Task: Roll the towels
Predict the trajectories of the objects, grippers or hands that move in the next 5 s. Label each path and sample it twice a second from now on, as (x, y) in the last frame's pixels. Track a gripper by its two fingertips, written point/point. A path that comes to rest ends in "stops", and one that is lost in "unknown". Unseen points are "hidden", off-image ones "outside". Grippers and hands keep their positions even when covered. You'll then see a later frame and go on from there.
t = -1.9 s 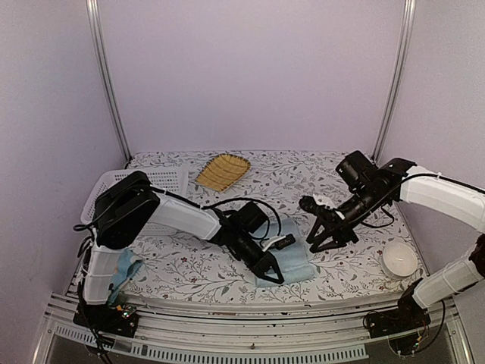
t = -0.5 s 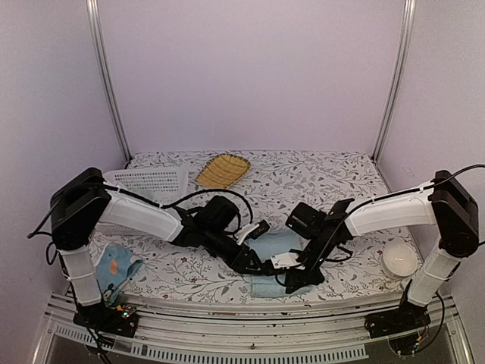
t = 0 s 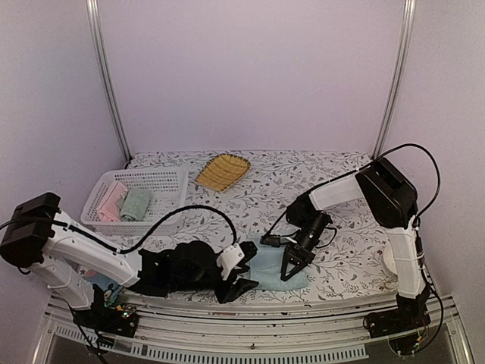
light blue towel: (276, 268) (277, 268) (277, 268) (283, 260) (284, 259) (283, 259) (283, 259) (282, 260) (279, 263) stops
robot's left gripper: (249, 268)/(257, 282) (273, 276)/(275, 293) (274, 284)/(275, 289) (280, 278)/(281, 281) (279, 275)/(280, 277) (277, 277)/(279, 278) (276, 276)/(278, 277) (276, 277)/(277, 278) (250, 264)/(256, 271) (255, 258)/(260, 274) (272, 273)/(272, 287)
robot's right gripper: (284, 280)/(284, 280) (285, 281)/(284, 281) (286, 278)/(285, 277) (313, 205)/(309, 195) (308, 276)/(304, 261) (294, 282)/(291, 268) (293, 284)/(290, 270) (290, 283)/(289, 276) (288, 283)/(288, 280) stops

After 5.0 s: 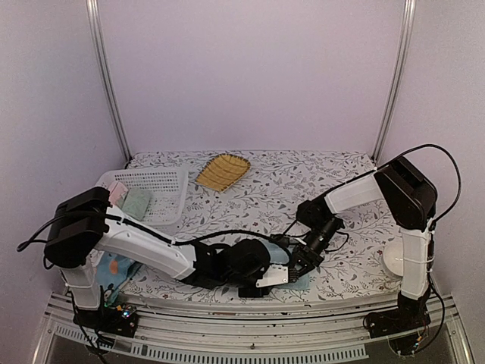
robot's left gripper: (272, 273)/(272, 287) (275, 278)/(275, 283) (277, 278)/(277, 282) (280, 286)/(281, 290) (280, 277)/(281, 279) (275, 273)/(276, 273) (274, 273)/(275, 273) (258, 261)/(265, 265) (245, 258)/(253, 270) (269, 253)/(272, 273) (278, 264)/(278, 276)
robot's right gripper: (290, 281)/(289, 281) (295, 277)/(291, 274) (295, 265)/(296, 263) (292, 261)/(293, 259) (296, 217)/(296, 210) (304, 269)/(300, 252) (292, 280)/(288, 266) (288, 277)/(286, 272) (287, 270)/(287, 268) stops

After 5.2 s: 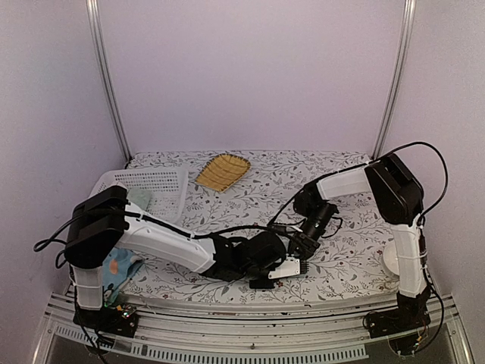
light blue towel: (279, 262) (279, 262) (281, 266) (281, 268) (280, 266) (281, 265) (282, 265) (280, 266) (276, 268) (271, 271) (271, 273)
robot's left gripper: (278, 267)/(278, 274) (278, 268)/(278, 274) (281, 273)/(281, 279) (281, 276)/(282, 281) (279, 272)/(281, 275) (278, 268)/(280, 270) (278, 268)/(279, 269) (275, 266)/(278, 267) (245, 237)/(253, 245) (236, 256)/(244, 270) (264, 265)/(270, 284)
robot's right gripper: (289, 269)/(288, 268) (288, 248)/(288, 246) (290, 253)/(291, 252) (290, 255)/(291, 254) (292, 222)/(294, 219) (308, 230)/(305, 214) (292, 273)/(288, 252) (285, 273)/(283, 264) (281, 280)/(278, 272) stops

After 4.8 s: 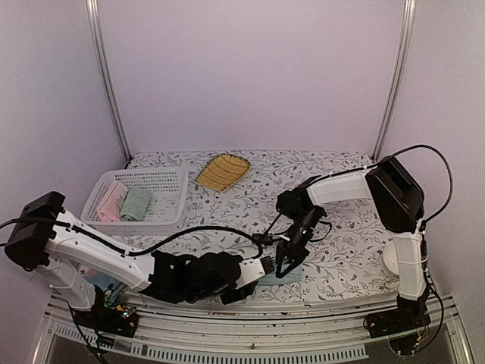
light blue towel: (271, 273) (273, 273) (275, 273) (272, 270) (265, 263) (267, 246) (265, 240) (264, 249) (266, 258) (265, 265) (262, 265)
robot's left gripper: (250, 265)/(256, 282) (274, 271)/(276, 290) (272, 266)/(274, 283) (273, 266)/(274, 277) (265, 255)/(267, 263) (261, 241)/(264, 248) (258, 231)/(262, 237) (259, 242)/(263, 245) (267, 249)/(269, 250) (265, 257)/(267, 258) (258, 252)/(264, 254)
robot's right gripper: (280, 278)/(279, 275) (280, 277)/(280, 276) (280, 275)/(280, 275) (282, 268)/(281, 268) (301, 215)/(299, 213) (304, 216)/(303, 214) (305, 220)/(304, 217) (306, 230)/(302, 216) (292, 258)/(286, 239) (283, 264)/(277, 247) (276, 264)/(270, 249)

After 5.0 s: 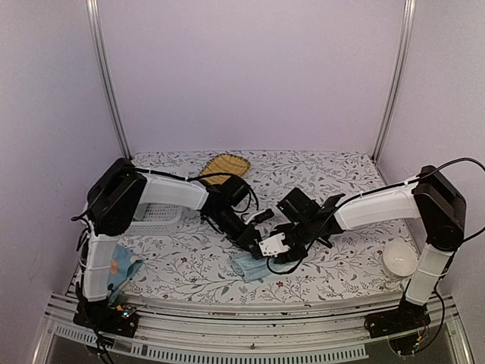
light blue towel: (261, 265) (258, 262) (258, 266) (259, 269) (259, 269) (258, 266) (253, 251) (233, 211) (174, 167) (152, 189) (155, 201)
robot's left gripper: (258, 252)/(264, 254) (244, 234)/(252, 243) (243, 252)/(252, 268) (245, 259)/(254, 277) (242, 257)/(251, 273) (246, 264)/(247, 269) (239, 253)/(241, 257) (227, 212)/(230, 215) (160, 168)/(164, 168) (145, 198)/(149, 197) (148, 207)/(151, 206)
robot's right gripper: (276, 264)/(270, 249) (271, 263)/(267, 249) (269, 267)/(265, 254) (268, 269)/(263, 256) (269, 270)/(264, 257) (279, 272)/(274, 257) (304, 239)/(302, 225) (309, 229)/(307, 216) (309, 232)/(308, 219) stops

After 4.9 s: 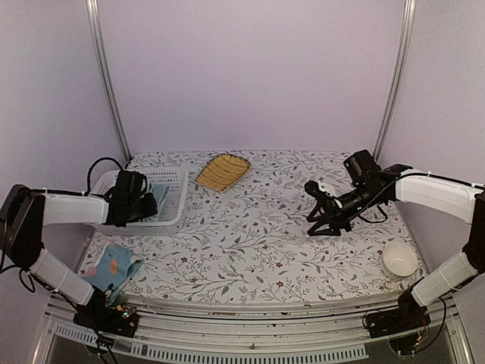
blue towel with orange dots: (114, 271) (114, 271) (114, 271) (114, 271) (114, 271) (114, 271) (114, 271) (114, 271) (114, 271) (114, 271) (162, 262)
robot's left gripper: (148, 206)/(151, 205) (144, 205)/(148, 204) (143, 205)/(146, 204) (140, 206)/(149, 205) (138, 206)/(152, 204) (137, 201)/(153, 199) (144, 190)/(158, 188) (132, 246)/(146, 248) (130, 249)/(141, 252) (122, 258)/(139, 262) (130, 254)/(130, 254)

